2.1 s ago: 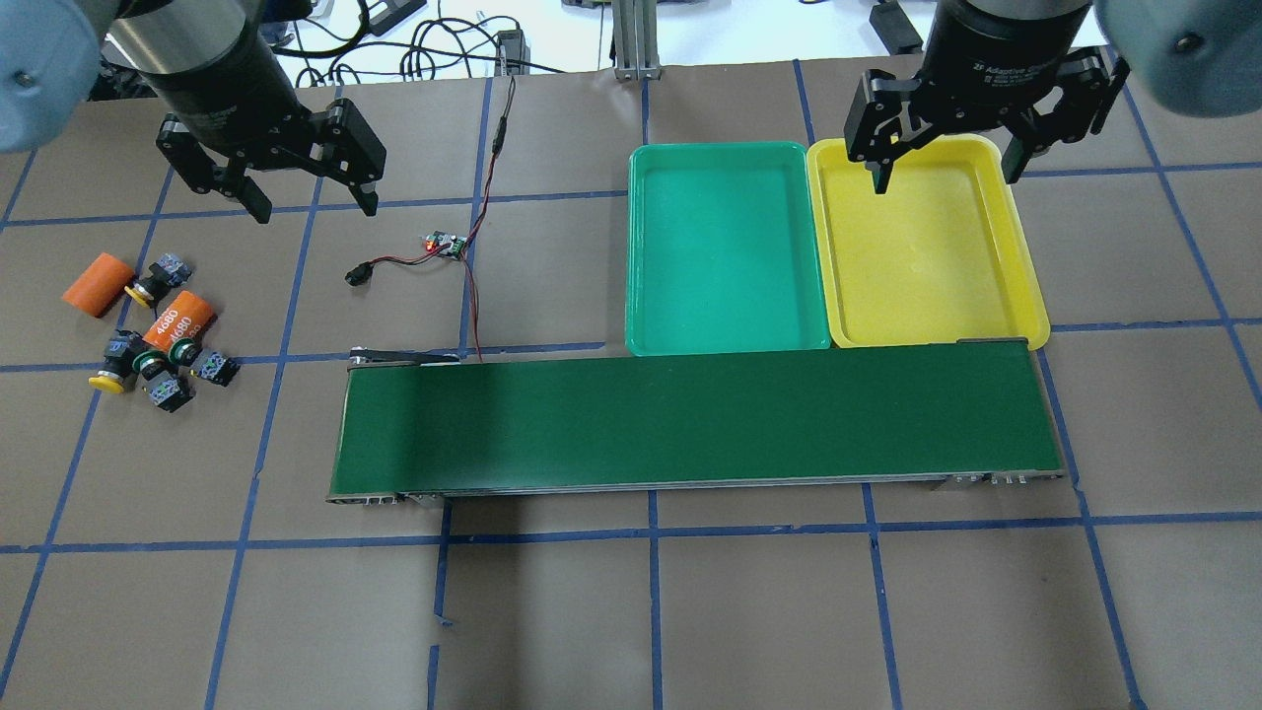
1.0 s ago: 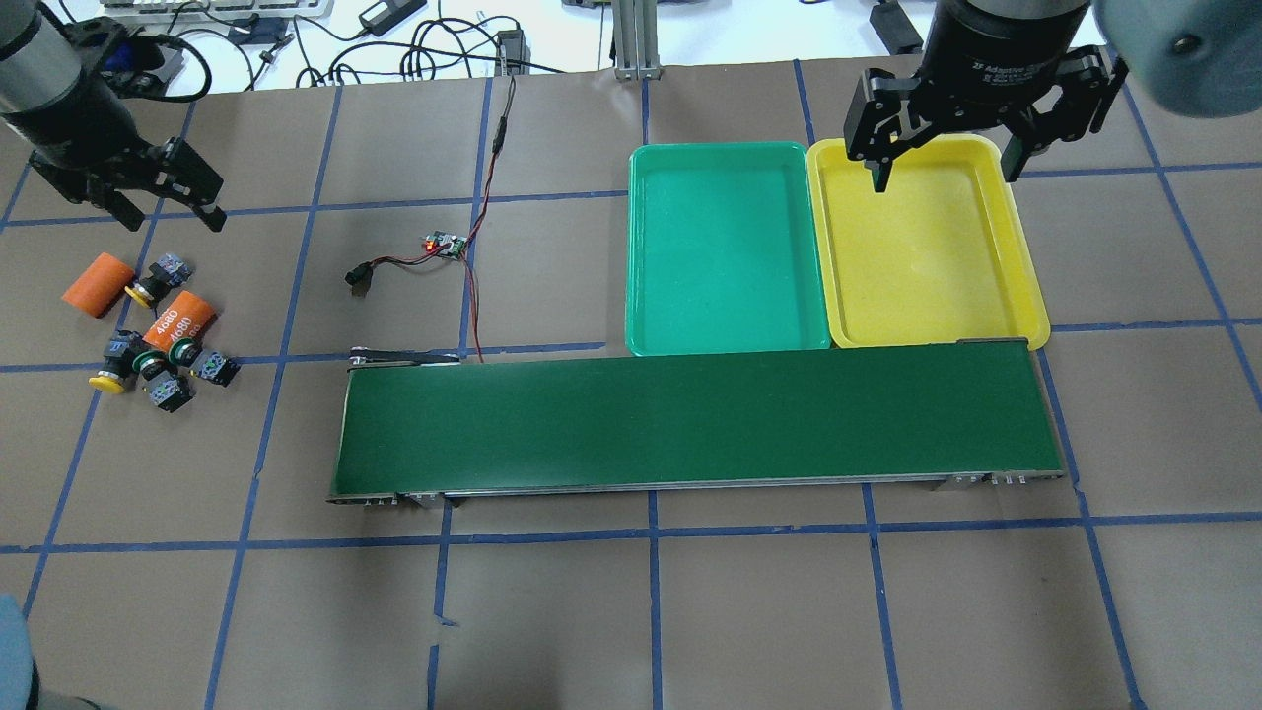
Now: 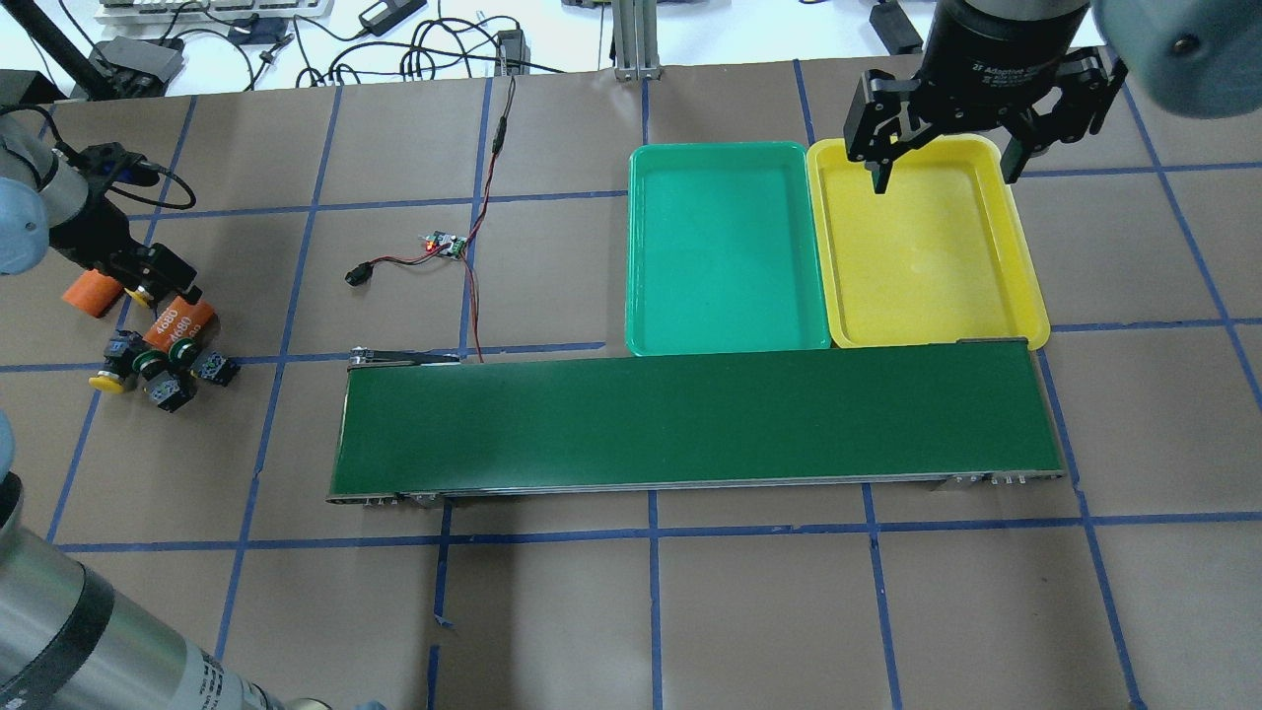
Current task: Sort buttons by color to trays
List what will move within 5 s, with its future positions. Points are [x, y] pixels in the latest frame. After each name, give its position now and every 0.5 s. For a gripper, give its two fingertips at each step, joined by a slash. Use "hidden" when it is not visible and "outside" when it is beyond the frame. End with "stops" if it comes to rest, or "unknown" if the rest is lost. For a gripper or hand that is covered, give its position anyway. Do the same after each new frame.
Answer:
orange cylinder marked 4680: [177, 321] [177, 321] [177, 321] [183, 303] [225, 297] [308, 338] [391, 394] [428, 417] [441, 431] [455, 425] [470, 419]
robot's left gripper: [140, 286]/[195, 299] [157, 301]/[210, 318] [161, 313]/[208, 327] [173, 302]/[199, 314] [227, 282]/[247, 302] [335, 337]/[346, 367] [404, 380]/[411, 415] [411, 378]/[421, 431] [357, 341]/[382, 402] [227, 328]/[269, 367] [141, 330]/[200, 353]

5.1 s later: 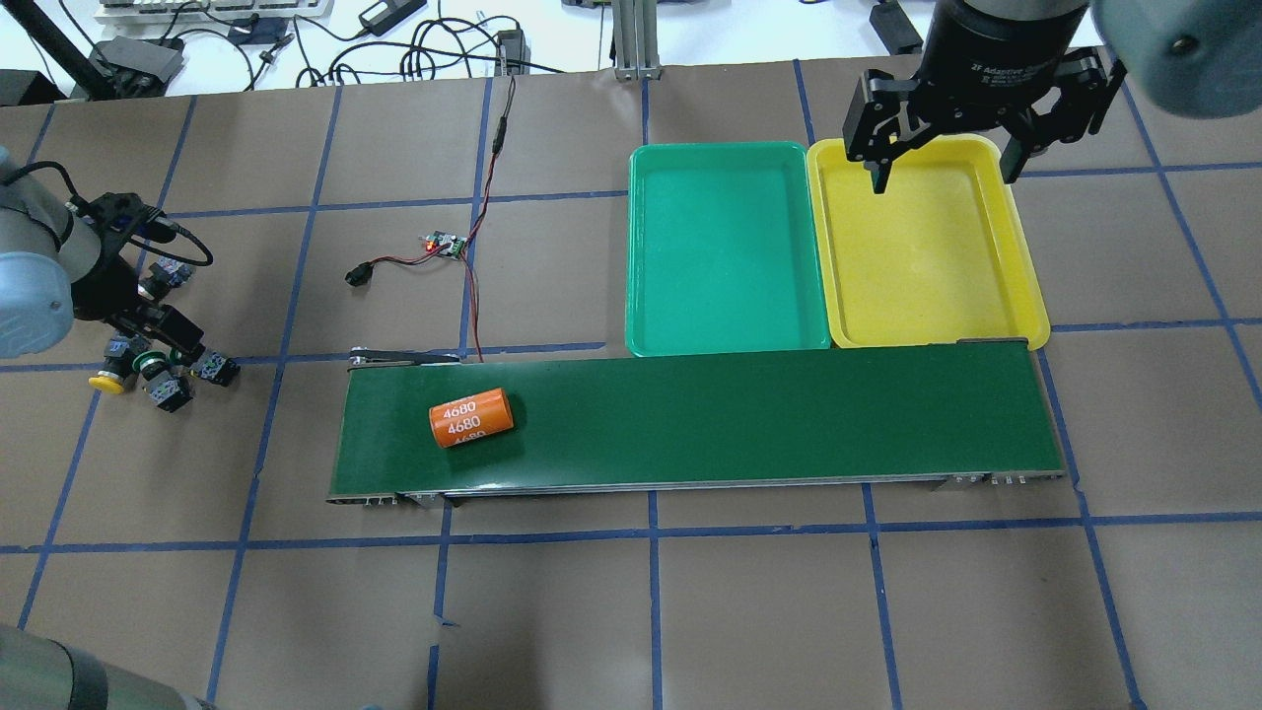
orange cylinder marked 4680: [471, 418] [487, 417] [502, 416] [518, 416] [533, 414] [549, 414] [565, 414] [581, 413] [597, 412] [613, 411] [628, 410]
green push button: [205, 361] [205, 361] [205, 361] [205, 361] [206, 358] [267, 365] [361, 385] [406, 395] [428, 398] [443, 398] [458, 398]
robot's left gripper: [139, 333]/[199, 354] [148, 344]/[207, 360] [169, 347]/[226, 360] [178, 355]/[233, 369] [181, 357]/[230, 366] [227, 347]/[284, 344] [336, 381]/[399, 372] [382, 407]/[445, 399] [365, 380]/[439, 369] [299, 345]/[372, 337] [220, 339]/[282, 352]

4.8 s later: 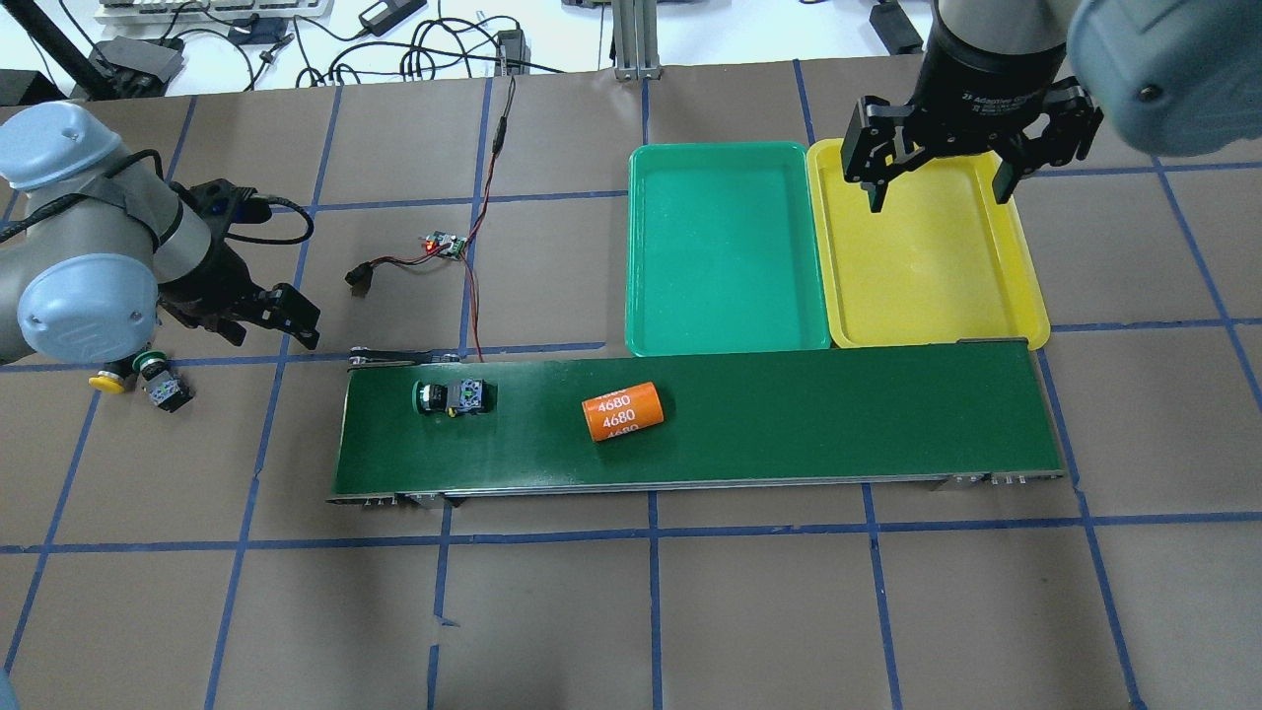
orange cylinder marked 4680: [621, 410] [638, 410] [654, 410] [670, 409] [686, 408] [701, 408] [716, 406] [730, 406] [746, 406] [761, 406] [775, 404]
green push button: [452, 398] [467, 397] [482, 396] [498, 396] [515, 396] [530, 395] [544, 394] [558, 394] [573, 393] [587, 392] [601, 392]
green push button: [162, 383] [162, 383] [162, 383] [162, 383] [162, 383] [162, 383] [162, 383] [165, 381] [188, 369] [226, 359] [324, 361]
robot's left gripper: [249, 340]/[316, 343] [175, 345]/[229, 369] [148, 344]/[184, 385] [140, 344]/[172, 389] [151, 354]/[181, 399] [147, 357]/[174, 393] [140, 354]/[174, 397] [151, 363]/[184, 404] [157, 365]/[190, 394] [211, 347]/[261, 360] [306, 358]/[366, 356]

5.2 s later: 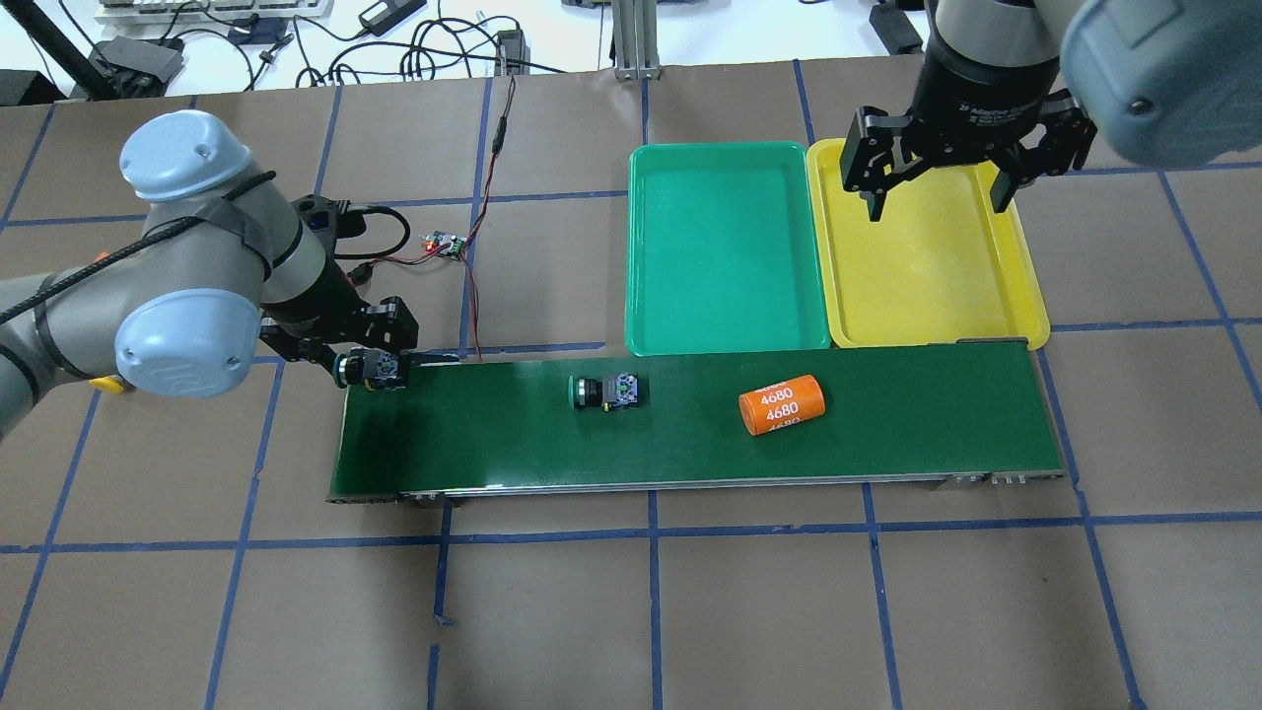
orange cylinder marked 4680: [781, 404] [795, 404] [810, 404] [826, 403] [841, 402] [855, 398] [871, 398] [887, 397] [902, 396] [919, 394] [933, 394]
green push button: [605, 392] [622, 391] [636, 391] [651, 391] [665, 390] [679, 388] [694, 388] [708, 387] [723, 387] [739, 387] [754, 386]
green push button: [369, 369] [414, 401] [432, 403] [448, 402] [464, 400] [478, 400] [493, 400] [509, 399] [524, 398] [538, 396] [553, 396]
yellow push button: [118, 361] hidden hidden hidden [118, 361] [119, 360] [121, 354] [123, 347] [150, 336] [267, 353] [363, 377]
robot's left gripper: [344, 370]/[405, 364] [388, 406]/[450, 398] [358, 375]/[434, 362] [227, 335]/[304, 316] [106, 339]/[175, 329] [70, 332]/[132, 333] [83, 347]/[140, 351] [107, 351]/[128, 354] [145, 326]/[167, 328] [263, 349]/[287, 349] [362, 368]/[387, 367]
robot's right gripper: [877, 212]/[989, 205] [877, 212]/[990, 205] [877, 212]/[990, 205] [877, 212]/[990, 205] [877, 212]/[990, 206] [877, 212]/[989, 206] [870, 212]/[981, 206] [845, 250]/[949, 246] [828, 311]/[923, 308] [780, 331]/[869, 336] [742, 338]/[827, 340]

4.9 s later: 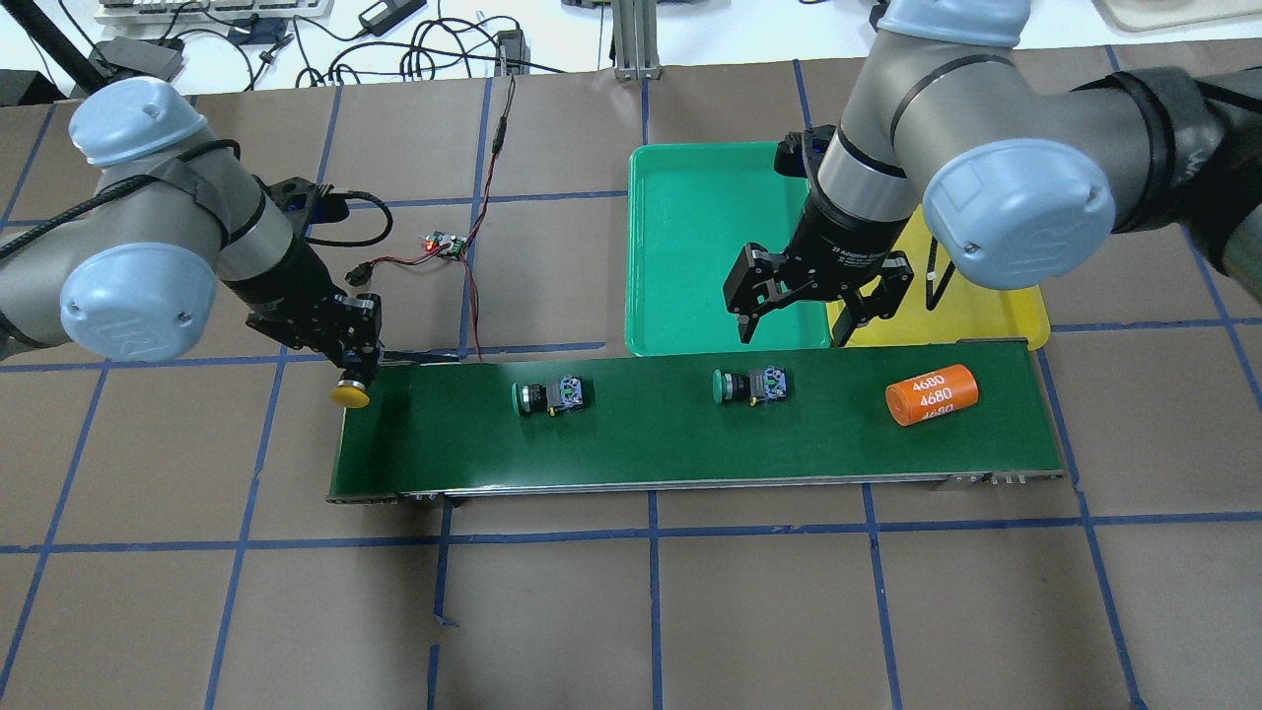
orange cylinder marked 4680: [931, 394] [948, 394] [965, 394] [982, 394] [996, 393] [1011, 392] hidden hidden hidden [1112, 371] [1114, 372]
green push button: [751, 387] [767, 385] [782, 385] [798, 384] [813, 383] [828, 383] [844, 383] [858, 381] [868, 366] [842, 303] [785, 262]
green push button: [550, 396] [566, 396] [582, 395] [599, 394] [612, 394] [627, 393] [643, 392] [657, 392] [673, 392] [688, 391] [703, 391]
yellow push button: [357, 373] [397, 397] [424, 407] [442, 408] [456, 408] [472, 407] [487, 406] [503, 406] [518, 406] [534, 405] [549, 404]
robot's left gripper: [348, 363]/[374, 362] [401, 392]/[426, 391] [377, 386]/[435, 382] [293, 312]/[367, 302] [159, 244]/[225, 251] [62, 251]/[114, 272] [44, 259]/[88, 285] [52, 253]/[95, 281] [76, 262]/[117, 289] [86, 271]/[115, 290] [88, 264]/[107, 280]
robot's right gripper: [746, 335]/[832, 339] [734, 372]/[812, 353] [762, 403]/[814, 357] [805, 413]/[834, 350] [871, 392]/[879, 324] [889, 413]/[885, 342] [883, 413]/[879, 342] [879, 410]/[876, 347] [878, 388]/[876, 352] [859, 322]/[857, 292] [786, 267]/[782, 239]

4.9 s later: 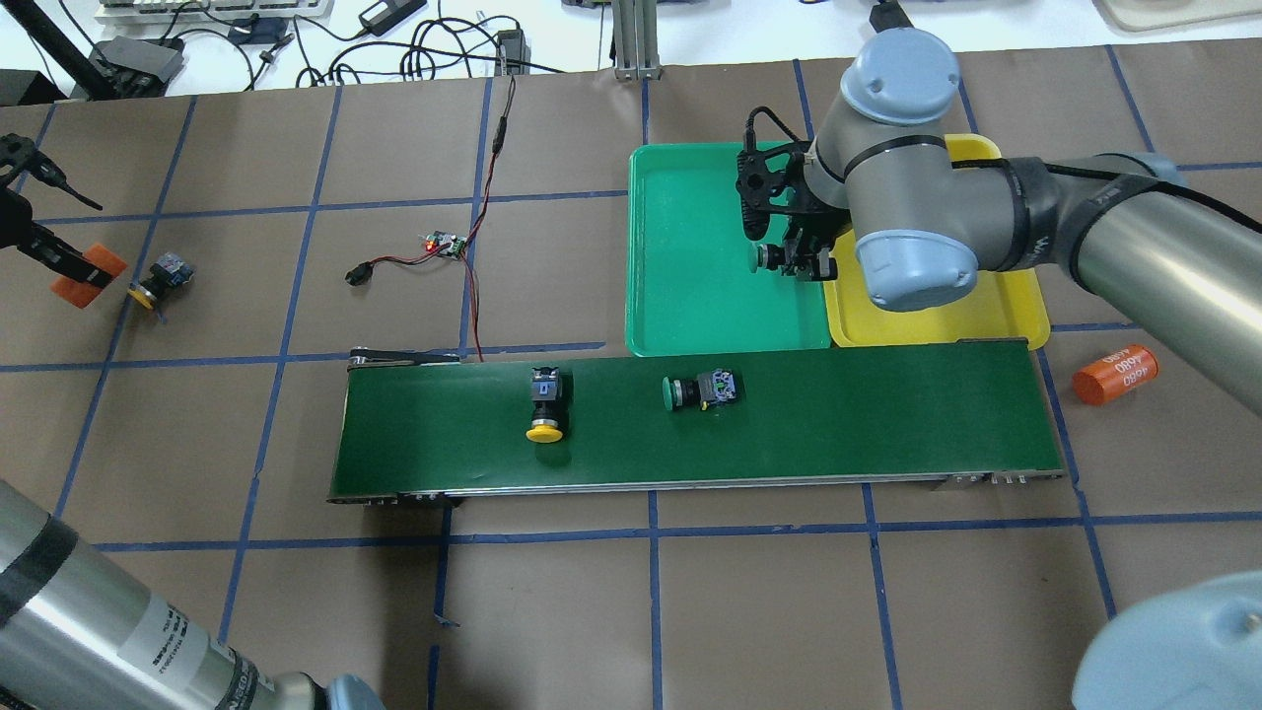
plain orange cylinder: [89, 274] [136, 276] [251, 295] [374, 355] [412, 401] [437, 420] [452, 420] [467, 420] [481, 418] [495, 413] [509, 414]
green push button: [791, 258] [757, 282] stops
green push button: [700, 391] [716, 391] [731, 389] [745, 389] [758, 389] [771, 389] [784, 389] [795, 366] [796, 311] [783, 295] [779, 310]
yellow push button: [546, 404] [562, 404] [577, 404] [590, 402] [604, 402] [617, 402] [630, 402] [644, 402] [660, 400] [674, 400] [688, 400]
robot's left gripper: [86, 266]/[106, 281] [134, 265]/[144, 285] [263, 282]/[269, 311] [380, 339]/[381, 377] [430, 379]/[429, 418] [442, 404]/[443, 453] [407, 339]/[415, 414] [203, 299]/[242, 354] [126, 267]/[175, 297] [111, 257]/[160, 275] [123, 272]/[172, 285]
robot's right gripper: [795, 269]/[791, 241] [779, 279]/[772, 231] [826, 330]/[812, 261] [863, 399]/[849, 328] [862, 413]/[848, 342] [844, 417]/[829, 346] [816, 425]/[800, 356] [809, 403]/[800, 368] [797, 312]/[791, 282] [789, 296]/[782, 264] [806, 304]/[794, 240]

